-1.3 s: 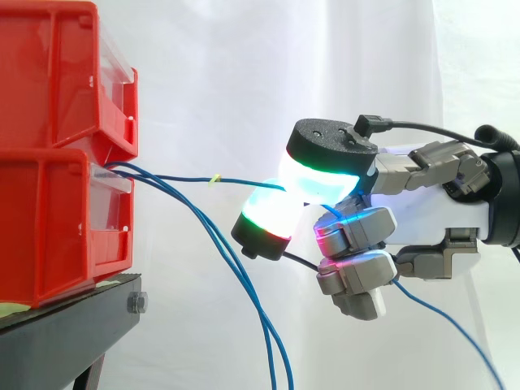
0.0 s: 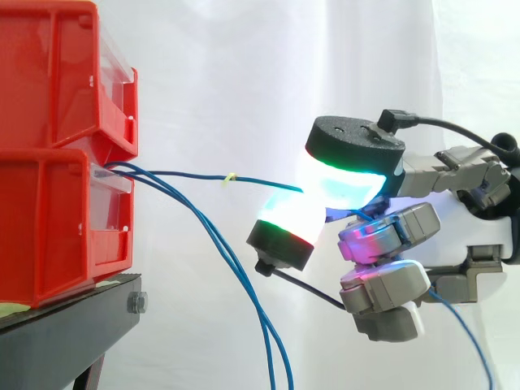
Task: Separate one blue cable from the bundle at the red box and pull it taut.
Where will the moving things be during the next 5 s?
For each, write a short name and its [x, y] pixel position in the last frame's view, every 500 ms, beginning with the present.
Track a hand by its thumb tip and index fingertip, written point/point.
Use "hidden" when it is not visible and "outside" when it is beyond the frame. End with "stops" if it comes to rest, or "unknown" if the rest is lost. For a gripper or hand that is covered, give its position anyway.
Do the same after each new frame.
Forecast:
blue cable with yellow tag: [335, 206] [323, 224] [319, 223] [319, 221] [319, 219] [320, 218] [321, 213] [322, 208] [325, 212] [322, 212] [320, 211]
five-fingered robot hand with glowing fingertips: [323, 192]/[301, 202] [335, 219]/[312, 229] [334, 218]/[316, 232] [329, 214]/[315, 229] [324, 210]/[313, 226] [319, 206]/[311, 223] [320, 200]/[312, 218] [323, 195]/[314, 213] stops

